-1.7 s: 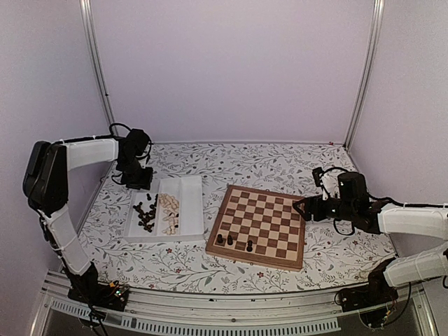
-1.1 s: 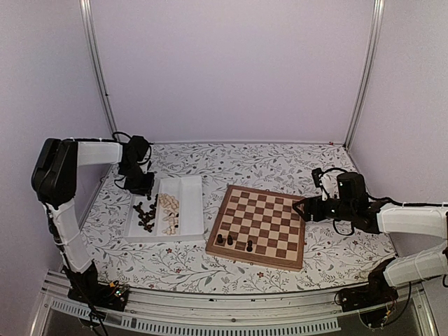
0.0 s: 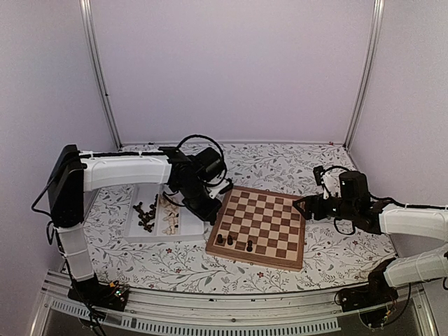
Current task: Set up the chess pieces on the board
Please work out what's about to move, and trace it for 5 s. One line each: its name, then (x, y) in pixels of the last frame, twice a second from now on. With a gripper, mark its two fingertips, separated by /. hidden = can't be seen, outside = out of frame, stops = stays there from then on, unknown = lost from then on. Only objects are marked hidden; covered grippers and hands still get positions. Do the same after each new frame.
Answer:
dark chess pawn: (212, 222) (221, 228) (224, 232) stops
dark chess pawn: (139, 205) (139, 205) (139, 205) (139, 205) hidden hidden hidden hidden hidden hidden (205, 206)
dark chess knight: (138, 209) (138, 209) (138, 209) (138, 209) hidden hidden hidden hidden hidden hidden (204, 211)
robot's left gripper: (211, 218)/(213, 220) (221, 228)/(223, 230) (224, 229)/(226, 231) (221, 223)/(228, 229) (151, 191)/(160, 193) (137, 210)/(146, 212) (136, 210)/(146, 211) (138, 212)/(144, 212) (135, 197)/(139, 197) (163, 201)/(166, 202) (206, 220)/(208, 222)
robot's right gripper: (294, 204)/(310, 200) (294, 203)/(310, 200) (294, 203)/(310, 199) (294, 203)/(310, 199) (294, 204)/(309, 200) (293, 205)/(309, 201) (293, 207)/(308, 203) (292, 207)/(307, 203) (292, 208)/(307, 204) (289, 208)/(303, 204) (264, 207)/(271, 201)

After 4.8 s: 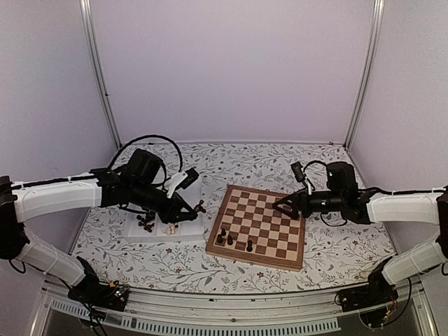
dark chess pawn: (200, 204) (215, 209) (230, 214) (234, 216) (238, 213) (243, 208) (270, 215) (261, 227) (255, 233) (252, 236) (252, 236)
dark chess knight: (199, 209) (213, 214) (227, 218) (230, 220) (229, 221) (228, 221) (235, 174) (212, 165) (208, 162) stops
robot's left gripper: (194, 214)/(196, 217) (223, 219)/(225, 222) (227, 221)/(228, 224) (227, 224)/(228, 227) (227, 224)/(228, 227) (226, 224)/(227, 227) (234, 172)/(237, 174) (208, 169)/(211, 170) (206, 163)/(208, 164) stops
robot's right gripper: (273, 206)/(282, 201) (252, 203)/(256, 198) (239, 210)/(242, 207) (236, 213)/(237, 211) (235, 213)/(236, 213) (245, 204)/(246, 203) (273, 213)/(275, 212) (261, 224)/(262, 223) (254, 232)/(255, 231) (251, 235)/(252, 233) (251, 236)/(257, 230)

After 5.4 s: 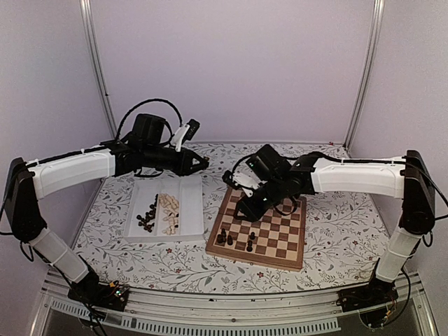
dark chess pawn: (223, 232) (223, 232) (223, 233) (225, 233) (227, 229) (229, 229) (232, 228) stops
robot's right gripper: (235, 218)/(241, 212) (222, 225)/(227, 219) (221, 231)/(226, 225) (223, 231)/(226, 228) (226, 226)/(228, 224) (228, 230)/(235, 223) (234, 233)/(240, 226) (237, 231)/(239, 229) (244, 228)/(246, 227) (265, 216)/(266, 214) (283, 216)/(285, 214)

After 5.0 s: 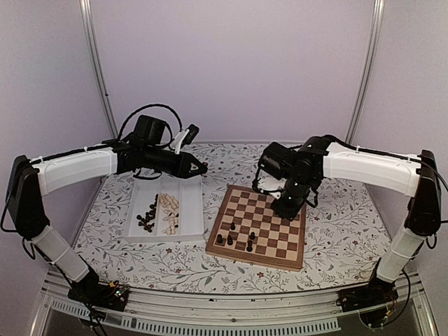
dark chess knight: (205, 165) (206, 166) (207, 166) (207, 167) (216, 176) (226, 188) (249, 218) (246, 235) (242, 249) hidden hidden
robot's left gripper: (203, 169)/(206, 170) (205, 170)/(207, 171) (205, 171)/(208, 171) (205, 171)/(208, 171) (206, 171)/(208, 171) (227, 196)/(229, 197) (249, 224)/(250, 225) (244, 239)/(244, 239) (241, 259)/(241, 258) stops
robot's right gripper: (282, 215)/(284, 213) (295, 227)/(296, 225) (299, 230)/(300, 227) (295, 232)/(298, 225) (291, 218)/(297, 208) (301, 172)/(314, 169) (278, 211)/(284, 204) (257, 240)/(261, 225) (248, 256)/(249, 238) (243, 265)/(243, 250) (247, 257)/(247, 252)

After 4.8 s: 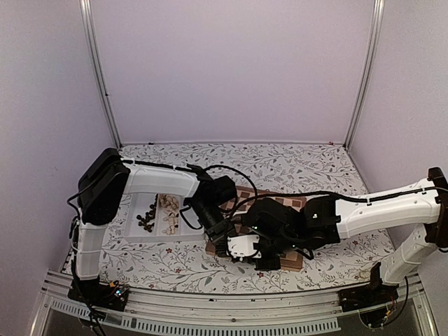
dark chess knight: hidden (270, 207) (267, 202) (268, 201) (275, 206) (281, 209) hidden hidden hidden hidden (281, 251)
robot's left gripper: (240, 260)/(240, 260) (231, 215)/(231, 220) (251, 182)/(254, 195) (268, 196)/(268, 206) (275, 197)/(276, 200) (293, 225)/(294, 228) (291, 247)/(292, 251) (288, 247)/(290, 251) (287, 246)/(288, 250) (285, 247)/(286, 251) (286, 239)/(290, 250)
robot's right gripper: (244, 260)/(243, 255) (263, 227)/(264, 222) (269, 208)/(270, 203) (265, 207)/(266, 203) (266, 214)/(275, 195) (328, 168)/(349, 155) (301, 188)/(326, 177) (299, 190)/(324, 179) stops

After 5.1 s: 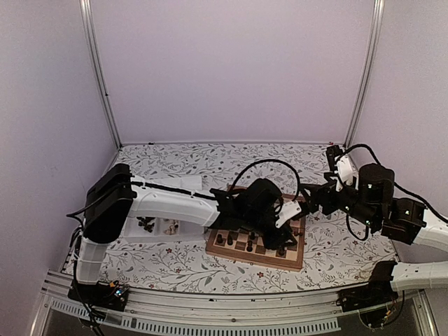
dark chess pawn: (298, 234) (298, 234) hidden hidden hidden hidden hidden (258, 184) stops
robot's left gripper: (290, 231)/(295, 242) (294, 233)/(298, 244) (294, 231)/(299, 241) (298, 222)/(303, 232) (296, 229)/(298, 235) (296, 230)/(297, 234) (274, 193)/(276, 196) (252, 187)/(254, 190) (251, 181)/(253, 184) stops
robot's right gripper: (300, 185)/(325, 175) (302, 177)/(327, 169) (302, 176)/(326, 169) (301, 176)/(325, 169) (301, 176)/(325, 169) (302, 176)/(326, 169) (296, 167)/(317, 162) (274, 167)/(285, 168) (260, 175)/(266, 179) (257, 179)/(260, 182) (256, 179)/(258, 182)

